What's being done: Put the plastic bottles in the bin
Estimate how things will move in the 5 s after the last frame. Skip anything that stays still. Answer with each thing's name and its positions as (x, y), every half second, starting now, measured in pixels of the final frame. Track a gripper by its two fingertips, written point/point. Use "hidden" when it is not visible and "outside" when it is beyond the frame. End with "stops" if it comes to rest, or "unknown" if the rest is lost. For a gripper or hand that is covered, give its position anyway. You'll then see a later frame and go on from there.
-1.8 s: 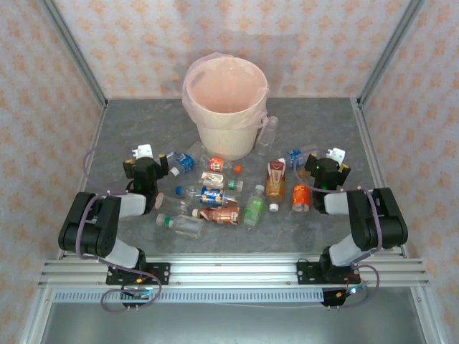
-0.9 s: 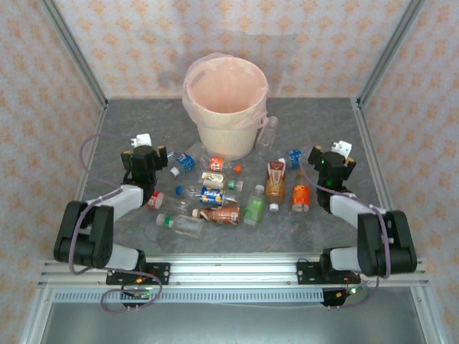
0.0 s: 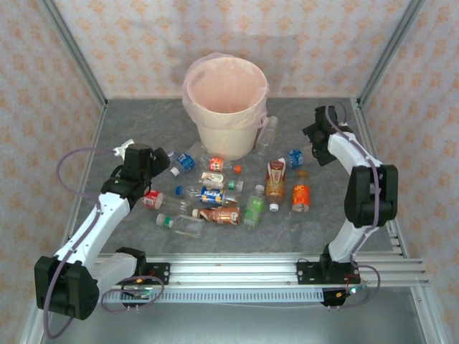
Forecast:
clear bottle with blue label: (300, 156) (300, 156) (282, 118) (264, 80) hidden hidden hidden hidden hidden hidden hidden
small clear bottle with purple label: (158, 164) (158, 164) (158, 164) (158, 164) (158, 164) (157, 164) (155, 165) (154, 164) (154, 160) (154, 156) (163, 92)
left gripper: (142, 152)/(166, 159) (146, 155)/(168, 166) (147, 155)/(169, 167) (149, 156)/(170, 168) (150, 156)/(171, 168) (150, 155)/(171, 168) (148, 151)/(169, 164) (147, 149)/(166, 162) (149, 150)/(164, 162) (150, 151)/(161, 162) (156, 93)/(174, 95)
right gripper: (306, 131)/(323, 161) (303, 141)/(312, 166) (282, 102)/(296, 119) (262, 63)/(279, 72) (249, 61)/(279, 64) (244, 72)/(285, 72) (264, 101)/(300, 102) (277, 118)/(309, 120) (279, 117)/(311, 120) (280, 117)/(313, 120) (286, 115)/(317, 125)

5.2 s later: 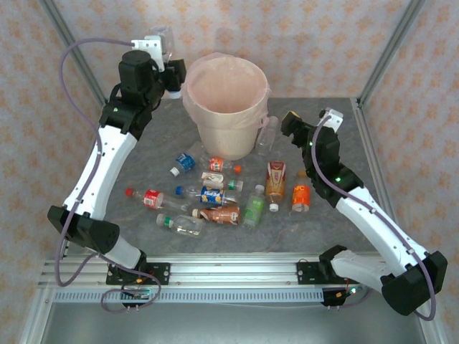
small clear bottle with purple label: (168, 62) hidden hidden (234, 107) (237, 107) (237, 107) (237, 107) (237, 107) (237, 107) (237, 107) hidden
orange-label bottle with gold cap: (301, 192) (301, 192) (301, 192) (301, 192) (301, 192) (302, 190) (305, 182) (306, 150) (270, 93) (238, 86) (224, 110)
left gripper: (159, 66)/(180, 64) (197, 70)/(215, 69) (213, 79)/(233, 78) (198, 82)/(228, 81) (180, 104)/(211, 103) (162, 136)/(193, 133) (155, 146)/(184, 141) (155, 149)/(183, 148) (159, 151)/(186, 155) (158, 155)/(183, 160) (153, 158)/(178, 164)
right gripper: (289, 114)/(318, 128) (288, 122)/(316, 134) (288, 132)/(315, 141) (292, 145)/(317, 152) (292, 171)/(317, 176) (289, 186)/(316, 197) (294, 181)/(316, 189) (293, 152)/(312, 159) (259, 97)/(279, 103) (233, 77)/(257, 79) (230, 81)/(260, 81)

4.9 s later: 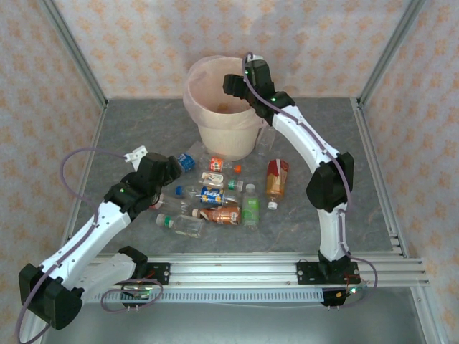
clear bottle with red label and cap: (159, 201) (159, 201) (159, 201) (159, 201) (159, 201) (159, 201) (144, 170) (161, 125) (195, 83) (222, 83) (236, 95)
left gripper: (153, 158)/(178, 163) (153, 158)/(177, 167) (151, 158)/(174, 173) (144, 169)/(151, 192) (153, 183)/(139, 216) (154, 190)/(148, 212) (140, 157)/(140, 176) (155, 113)/(165, 122) (188, 73)/(208, 70) (215, 74)/(235, 72) (229, 75)/(254, 74)
right gripper: (227, 79)/(257, 79) (240, 86)/(270, 87) (254, 101)/(285, 102) (271, 132)/(302, 134) (272, 132)/(304, 135) (275, 133)/(306, 137) (276, 133)/(308, 137) (278, 132)/(310, 138) (279, 132)/(312, 138) (281, 132)/(313, 139) (283, 133)/(315, 140)

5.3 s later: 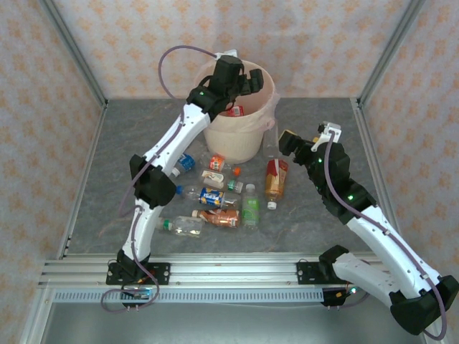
red and gold tea bottle: (276, 183) (276, 183) (276, 183) (277, 182) (284, 172) (285, 139) (261, 93) (253, 94) (250, 107) (248, 115) (248, 115)
left gripper: (227, 75)/(260, 74) (208, 85)/(239, 82) (187, 132)/(216, 131) (178, 151)/(206, 150) (174, 150)/(202, 148) (170, 151)/(195, 151) (167, 153)/(191, 156) (165, 157)/(186, 166) (164, 162)/(180, 177) (164, 177)/(169, 202) (166, 201)/(154, 236)
right gripper: (285, 133)/(316, 141) (280, 152)/(307, 155) (268, 168)/(296, 175) (266, 174)/(289, 181) (276, 164)/(295, 170) (279, 133)/(301, 137) (255, 89)/(280, 87) (252, 82)/(279, 80) (254, 85)/(285, 84) (260, 102)/(292, 102) (268, 133)/(299, 135)

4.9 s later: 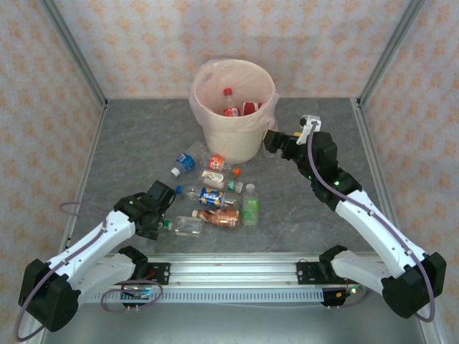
clear bottle with green neck band: (181, 226) (181, 225) (181, 225) (183, 194) (185, 116) (220, 83) hidden hidden hidden hidden hidden
clear unlabelled bottle: (270, 138) (270, 138) (270, 138) (270, 138) (270, 138) (270, 138) (270, 138) (270, 138) (270, 138) (274, 135) (267, 114)
left gripper: (166, 201)/(153, 236) (168, 205)/(157, 234) (170, 208)/(161, 232) (169, 180)/(168, 192) (163, 104)/(180, 93) (200, 59)/(225, 49) (194, 78)/(227, 72) (172, 119)/(204, 113) (152, 157)/(182, 147) (150, 163)/(177, 153) (153, 160)/(178, 157)
right gripper: (268, 133)/(298, 135) (271, 133)/(301, 136) (274, 134)/(304, 138) (277, 134)/(307, 140) (280, 133)/(311, 142) (283, 135)/(313, 144) (279, 137)/(306, 141) (269, 139)/(291, 135) (264, 140)/(285, 137) (267, 139)/(285, 136) (259, 119)/(278, 117)

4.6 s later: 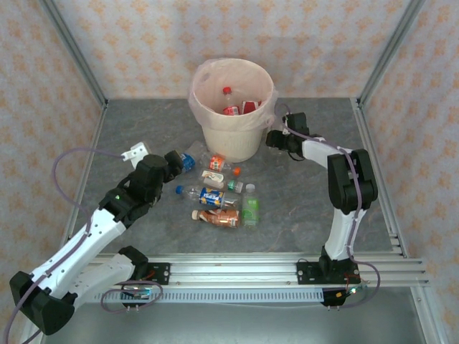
clear unlabelled bottle: (275, 134) (265, 109) (254, 83) (247, 81) (241, 94) (235, 107) stops
clear bottle with blue label: (188, 159) (188, 159) (188, 159) (188, 159) (188, 159) (188, 159) (184, 144) (179, 125) (174, 107) (194, 107) (214, 107)
left gripper: (150, 162)/(177, 153) (154, 159)/(179, 158) (158, 156)/(180, 162) (164, 153)/(185, 162) (172, 151)/(191, 160) (179, 149)/(198, 158) (177, 136)/(196, 142) (172, 121)/(191, 123) (166, 106)/(186, 104) (181, 96)/(205, 93) (195, 85)/(224, 82)
right gripper: (268, 139)/(285, 136) (257, 114)/(276, 112) (247, 89)/(267, 87) (251, 86)/(273, 86) (263, 98)/(290, 100) (276, 109)/(307, 113) (279, 113)/(312, 118) (281, 115)/(313, 121) (283, 117)/(315, 124) stops

